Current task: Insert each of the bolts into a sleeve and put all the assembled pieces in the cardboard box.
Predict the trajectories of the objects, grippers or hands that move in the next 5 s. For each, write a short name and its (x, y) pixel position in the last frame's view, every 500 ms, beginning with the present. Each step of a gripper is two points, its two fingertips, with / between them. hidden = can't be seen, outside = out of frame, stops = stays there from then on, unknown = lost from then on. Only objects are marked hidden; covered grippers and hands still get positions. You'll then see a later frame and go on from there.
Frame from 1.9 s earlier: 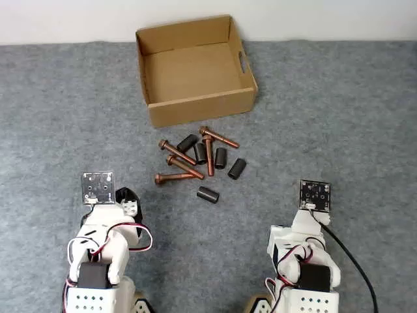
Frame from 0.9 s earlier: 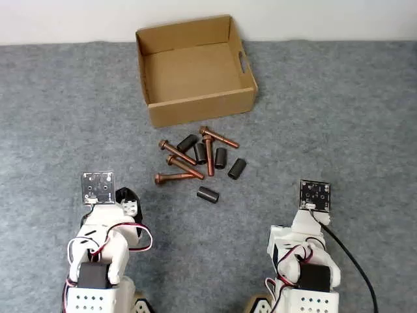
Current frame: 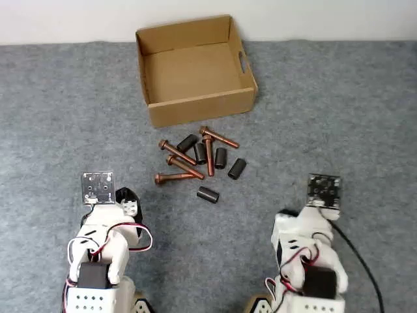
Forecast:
black sleeve: (237, 169) (237, 169) (237, 169) (237, 169) (237, 169) (239, 170) (239, 174) (250, 175) hidden hidden hidden
left gripper: (117, 200)/(124, 200) (117, 200)/(124, 200) (117, 200)/(124, 200) (117, 200)/(124, 200) (117, 200)/(124, 200) (117, 200)/(124, 200) (117, 200)/(124, 200) (117, 200)/(124, 200) (121, 201)/(127, 201) (121, 188)/(128, 189) (148, 178)/(155, 180)
right gripper: (289, 219)/(296, 220) (294, 185)/(302, 186) (259, 162)/(270, 164) (246, 163)/(260, 167) (233, 164)/(250, 169) (233, 168)/(247, 172) (232, 172)/(246, 175) (242, 171)/(259, 174) (281, 202)/(297, 206) (303, 211)/(319, 217) (305, 211)/(321, 217)

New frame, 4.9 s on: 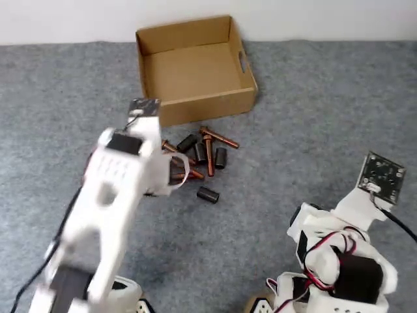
black sleeve: (208, 194) (208, 194) (208, 194) (208, 194) (208, 194) (208, 194) (208, 194) (206, 198) (204, 203) stops
copper bolt: (184, 167) (184, 167) (185, 167) (186, 166) (186, 166) (187, 166) (191, 169) (186, 171) (168, 169) (158, 164) (157, 165)
copper bolt: (175, 177) (175, 177) (176, 177) (176, 177) (177, 177) (177, 177) (178, 178) (179, 181) (176, 185) (172, 185) (172, 185)
left gripper: (143, 182)/(150, 184) (166, 160)/(174, 162) (162, 162)/(178, 160) (159, 164)/(181, 157) (161, 165)/(183, 157) (165, 166)/(185, 158) (171, 167)/(185, 160) (172, 167)/(181, 162) (161, 161)/(171, 159) (153, 155)/(163, 154) (152, 155)/(162, 154)

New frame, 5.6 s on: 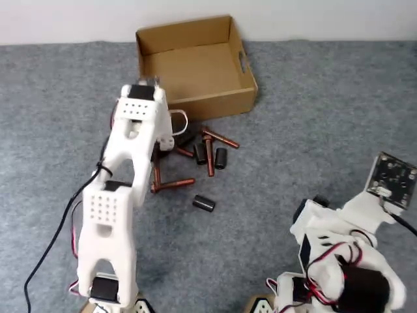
black sleeve: (319, 204) (286, 206) (252, 205) (215, 193) (212, 197) (198, 204) (194, 204) (193, 204) (193, 204) (234, 162) hidden
copper bolt: (156, 166) (157, 158) (156, 151) (145, 148) (143, 157) (157, 166) (172, 176) (185, 195) (191, 199) (234, 156) (232, 120)
left gripper: (151, 155)/(162, 154) (151, 146)/(163, 147) (147, 138)/(161, 140) (132, 134)/(149, 137) (125, 146)/(143, 145) (137, 155)/(157, 151) (156, 163)/(174, 160) (171, 185)/(189, 185) (173, 189)/(208, 205) (138, 181)/(153, 185) (128, 188)/(136, 188)
right gripper: (308, 203)/(325, 211) (276, 208)/(294, 211) (242, 209)/(260, 206) (206, 198)/(222, 189) (203, 201)/(219, 191) (189, 209)/(203, 196) (185, 209)/(198, 194) (185, 210)/(198, 195) (186, 209)/(200, 192) (225, 164)/(243, 157) (224, 129)/(241, 125)

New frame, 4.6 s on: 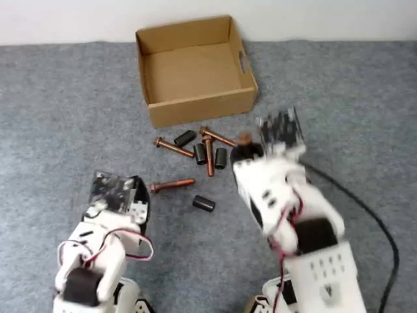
black sleeve: (244, 151) hidden hidden hidden hidden hidden hidden hidden hidden hidden (231, 89)
black sleeve: (221, 158) (221, 158) (221, 158) (221, 158) (221, 158) (221, 158) (221, 158) (221, 158) (221, 161) (226, 163) (240, 170)
copper bolt: (244, 145) (229, 114) (213, 83) (207, 76) hidden hidden hidden (230, 85) stops
left gripper: (130, 179)/(138, 179) (128, 190)/(136, 190) (126, 201)/(133, 201) (126, 205)/(132, 206) stops
right gripper: (235, 153)/(253, 149) (221, 123)/(238, 119) (207, 92)/(222, 89) (202, 86)/(218, 83) (206, 94)/(226, 89) (209, 122)/(227, 119) (211, 149)/(228, 147) (214, 161)/(229, 159) (214, 162)/(228, 160) (219, 163)/(234, 162) (232, 168)/(248, 168)

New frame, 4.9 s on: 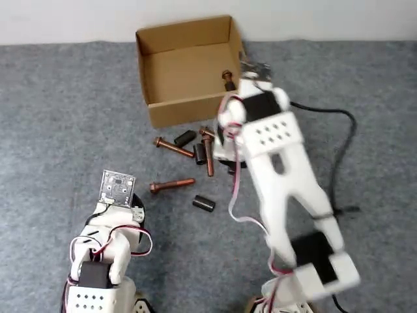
black sleeve: (233, 166) (265, 185) (296, 205) (303, 209) (303, 209) (303, 209) (303, 209) (303, 209) (304, 208) (278, 208) (245, 208)
copper bolt: (173, 147) (173, 147) (173, 147) (173, 147) (173, 147) (173, 148) (173, 149) (173, 152) (173, 155) (173, 161) (173, 167)
left gripper: (126, 205)/(132, 206) (117, 195)/(125, 193) (107, 186)/(117, 181) (125, 164)/(135, 160) (142, 149)/(153, 145) (151, 149)/(162, 142) (159, 148)/(170, 140) (161, 147)/(173, 141) (164, 145)/(175, 143) (162, 151)/(175, 150) (159, 158)/(176, 158)
right gripper: (226, 164)/(242, 163) (256, 184)/(273, 187) (287, 203)/(303, 211) (293, 207)/(310, 216) (293, 207)/(311, 216) (293, 207)/(311, 216) (293, 207)/(311, 216) (293, 207)/(311, 215) (294, 206)/(311, 215) (268, 208)/(285, 211) (236, 211)/(252, 206)

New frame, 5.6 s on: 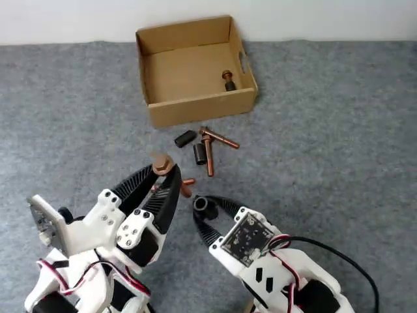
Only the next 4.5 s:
black sleeve: (206, 208) (202, 211) (208, 207) (208, 209) (209, 207) (224, 188) (244, 166) hidden hidden hidden
copper bolt: (173, 175) (182, 179) (192, 189) (203, 202) (211, 204) (226, 185) (241, 147) (227, 70) (218, 77) hidden
left gripper: (155, 168)/(176, 168) (166, 168)/(185, 170) (177, 182)/(195, 184) (187, 191)/(210, 205) (185, 188)/(208, 216) (160, 188)/(176, 205) (130, 193)/(139, 190) (124, 197)/(132, 196) stops
right gripper: (197, 215)/(212, 200) (194, 217)/(208, 203) (199, 216)/(214, 198) (201, 217)/(215, 198) (202, 215)/(217, 196) (216, 193)/(233, 182) (231, 151)/(250, 150) (217, 73)/(235, 72) (210, 84)/(226, 83) (207, 94)/(226, 92)

